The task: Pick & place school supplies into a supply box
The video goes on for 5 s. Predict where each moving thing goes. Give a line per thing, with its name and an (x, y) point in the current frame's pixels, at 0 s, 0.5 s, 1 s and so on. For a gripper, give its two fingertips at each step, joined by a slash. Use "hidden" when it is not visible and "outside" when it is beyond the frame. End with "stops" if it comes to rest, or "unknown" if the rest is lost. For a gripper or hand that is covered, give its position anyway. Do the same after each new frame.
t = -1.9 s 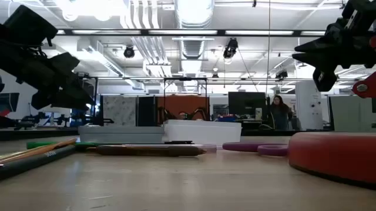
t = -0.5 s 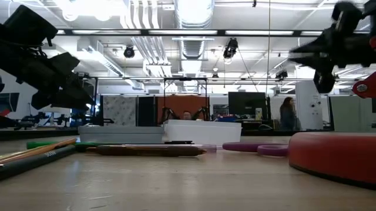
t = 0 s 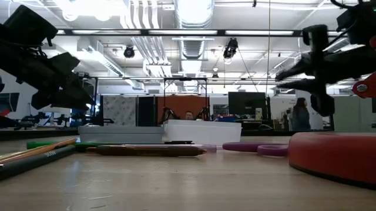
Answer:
purple scissors: (275, 148) (275, 148) (275, 148) (275, 148) (266, 149) (265, 149) (276, 133) (294, 108) hidden hidden hidden
gray box lid: (121, 135) (121, 135) (121, 135) (121, 135) (121, 135) (121, 135) (121, 135) (121, 135) (119, 133) (116, 132) (114, 130)
robot's left gripper: (86, 113)/(91, 110) (88, 111)/(95, 104) (88, 111)/(95, 104) (88, 111)/(95, 104) (88, 111)/(95, 104) (88, 111)/(95, 104) (88, 111)/(95, 104) (88, 111)/(95, 105) (88, 112)/(95, 105) (97, 99)/(103, 91) (97, 88)/(100, 77)
robot's right gripper: (273, 80)/(274, 86) (248, 73)/(251, 79) (302, 118)/(290, 121) (271, 133)/(259, 132) (263, 161)/(254, 158) (258, 149)/(247, 146) (263, 170)/(258, 168) (261, 108)/(260, 108) (207, 88)/(210, 89) (176, 118)/(179, 119) (173, 123)/(184, 126)

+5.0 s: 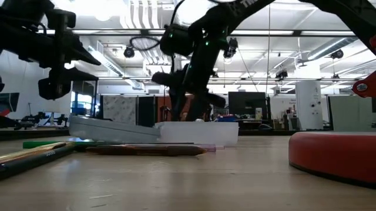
green scissors: (69, 144) (69, 144) (69, 143) (68, 144) (66, 144) (66, 144) (70, 142) (71, 143) (75, 132) (79, 121) (173, 60)
white plastic supply box: (197, 134) (203, 133) (209, 132) (214, 132) stops
gray box lid: (114, 130) (127, 131) (140, 133) (150, 134) (150, 134) (150, 134) (150, 134) (150, 134) (152, 134) stops
robot's left gripper: (97, 88)/(100, 77) (63, 117)/(68, 107) (63, 132)/(69, 123) (74, 127)/(80, 119) (66, 116)/(70, 110) (66, 133)/(70, 131) (73, 139)/(79, 139) (78, 136)/(88, 134) (67, 148)/(73, 148) (89, 121)/(90, 121) (176, 63)/(177, 62)
robot's right gripper: (173, 123)/(184, 126) (175, 111)/(187, 115) (183, 132)/(194, 134) (200, 127)/(210, 126) (200, 87)/(208, 86) (230, 87)/(241, 85) (252, 85)/(265, 81) (266, 83)/(275, 78) (290, 95)/(300, 89) (302, 98)/(314, 93) (287, 98)/(300, 97)

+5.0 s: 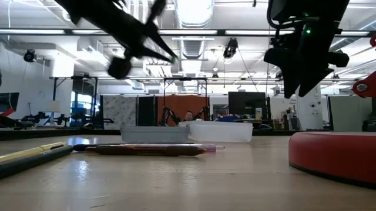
green scissors: (173, 60) (220, 108) (222, 114) hidden hidden hidden hidden hidden hidden hidden hidden
dark gray pen: (19, 165) (19, 165) (19, 165) (19, 165) (19, 165) (19, 165) (19, 165) (16, 167) (15, 182) (43, 143) (76, 144)
black pen with silver tip: (39, 158) (39, 158) (39, 158) (39, 158) (39, 158) (39, 158) (39, 158) (40, 159) (60, 159) (64, 159) (65, 159)
orange pencil with eraser: (32, 156) (32, 156) (32, 156) (32, 156) (32, 156) (32, 156) (32, 156) (32, 156) (39, 161) stops
robot's left gripper: (176, 63)/(177, 62) (222, 107)/(223, 106) (215, 121)/(217, 120) (216, 119)/(222, 112) (180, 91)/(184, 82) (59, 73)/(40, 57) (1, 146)/outside outside outside (38, 66)/(38, 65) (118, 70)/(118, 69)
robot's right gripper: (287, 98)/(300, 97) (290, 83)/(304, 84) (292, 81)/(307, 82) (291, 81)/(305, 81) (272, 76)/(282, 78) (273, 95)/(282, 94) (267, 100)/(275, 99) (266, 97)/(274, 97) (272, 99)/(279, 98) (269, 93)/(277, 92) (273, 78)/(284, 80)

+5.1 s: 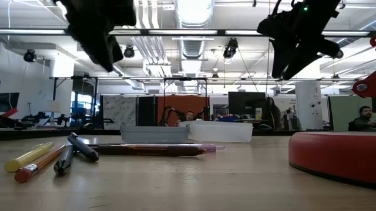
dark gray pen: (83, 147) (83, 147) (83, 147) (80, 144) (121, 104) (178, 60) (204, 88) (217, 102) hidden hidden hidden
robot's left gripper: (109, 72)/(109, 71) (90, 109)/(73, 106) (82, 131)/(63, 132) (65, 145)/(60, 145) (73, 106)/(71, 106) (178, 62)/(179, 60) (205, 101)/(206, 100) (214, 106)/(216, 103) (213, 101)/(219, 95) (165, 81)/(167, 76) (58, 109)/(42, 106)
robot's right gripper: (274, 79)/(285, 80) (278, 89)/(288, 90) (278, 91)/(288, 92) (278, 91)/(288, 92) (279, 92)/(289, 93) (276, 90)/(290, 92) (274, 85)/(289, 88) (279, 84)/(295, 88) (282, 85)/(297, 87) (267, 82)/(274, 84) (249, 83)/(253, 88)

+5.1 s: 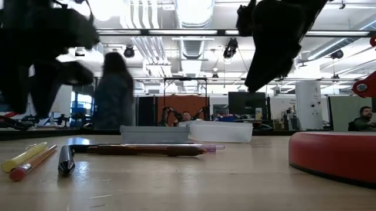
slim black pen: (153, 144) (153, 144) (153, 144) (153, 144) (154, 144) (157, 144) (160, 140) (172, 124) (207, 105) (225, 102) (231, 112)
robot's left gripper: (42, 117)/(25, 115) (38, 124)/(24, 123) (36, 124)/(22, 123) (52, 121)/(41, 120) (52, 121)/(42, 120) (53, 121)/(42, 120) (53, 120)/(43, 120) (57, 120)/(47, 119) (65, 124)/(60, 124) (65, 125)/(59, 126) (63, 132)/(56, 133)
robot's right gripper: (247, 88)/(250, 93) (205, 114)/(203, 115) (171, 135)/(173, 134) (171, 150)/(173, 148) (165, 139)/(168, 140) (171, 156)/(174, 155) (183, 159)/(183, 159) (170, 104)/(170, 104) (211, 88)/(212, 88) (212, 111)/(213, 112) (234, 101)/(236, 101)

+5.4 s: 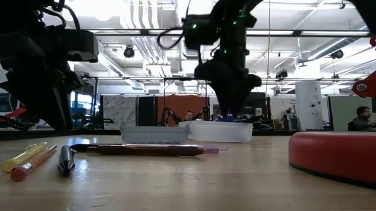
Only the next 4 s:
orange pencil with eraser: (34, 163) (34, 163) (34, 163) (34, 163) (34, 163) (34, 163) (34, 163) (42, 163) (54, 161)
yellow pen: (25, 157) (25, 157) (25, 157) (25, 157) (25, 157) (25, 157) (25, 157) (24, 157) (16, 149)
slim black pen: (236, 120) (242, 120) (242, 119) (217, 115) hidden hidden hidden hidden hidden
robot's left gripper: (69, 128)/(64, 129) (69, 128)/(65, 129) (69, 128)/(65, 129) (69, 128)/(65, 129) (69, 128)/(65, 128) (36, 133)/(17, 135) (37, 139)/(13, 142) (33, 158)/(6, 163) (2, 167)/outside
robot's right gripper: (226, 117)/(235, 117) (232, 124)/(236, 123) (237, 132)/(240, 131) (208, 115)/(209, 115) (194, 119)/(205, 121) (199, 89)/(201, 92) (204, 87)/(207, 89) (203, 86)/(207, 89) (204, 83)/(207, 85)

